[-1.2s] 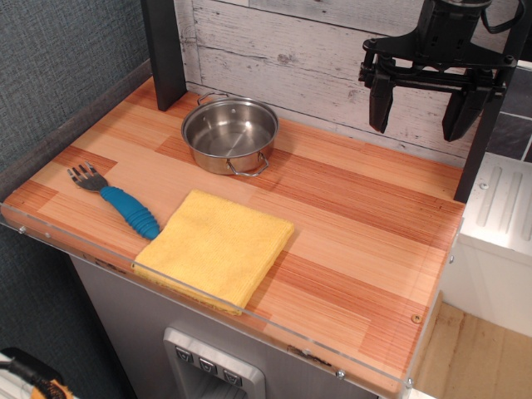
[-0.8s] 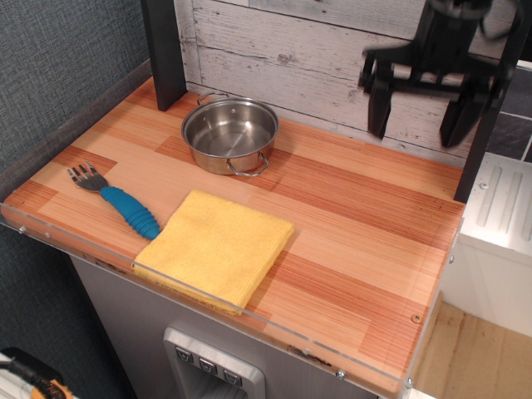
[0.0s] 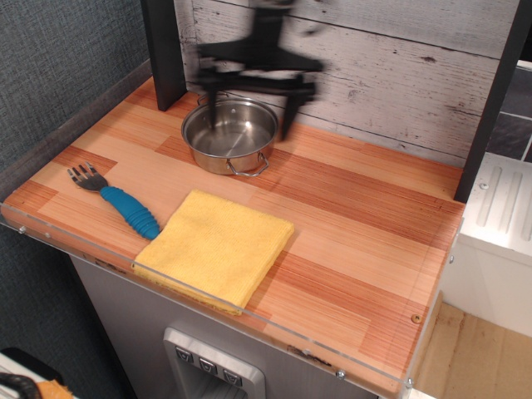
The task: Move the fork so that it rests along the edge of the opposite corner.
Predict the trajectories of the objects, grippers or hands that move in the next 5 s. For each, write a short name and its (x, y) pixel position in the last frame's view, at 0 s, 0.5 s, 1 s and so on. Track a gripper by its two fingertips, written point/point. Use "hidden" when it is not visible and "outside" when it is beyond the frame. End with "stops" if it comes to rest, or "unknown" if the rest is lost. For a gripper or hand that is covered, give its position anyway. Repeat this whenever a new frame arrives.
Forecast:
blue-handled fork: (116, 201) (116, 201) (116, 201) (116, 201) (117, 201) (114, 193) (106, 180) (164, 150) (237, 137) (329, 155) (384, 188)
black robot gripper: (213, 130)/(283, 140) (174, 156)/(239, 154) (136, 183)/(194, 169) (106, 205)/(158, 182) (111, 214)/(157, 192) (107, 210)/(146, 192) (98, 198)/(129, 186) (151, 166)/(185, 160) (220, 149)/(256, 150) (309, 163)/(344, 170) (363, 199)/(397, 207)

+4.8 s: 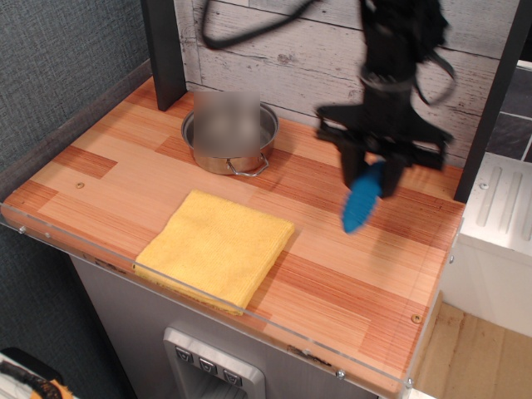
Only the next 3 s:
blue-handled fork: (373, 178) (400, 202) (408, 218) stops
black robot gripper: (352, 190)/(385, 198) (380, 214)/(415, 221) (388, 229)/(422, 238) (375, 215)/(420, 223) (352, 191)/(416, 201) (294, 161)/(364, 172) (212, 126)/(281, 139)

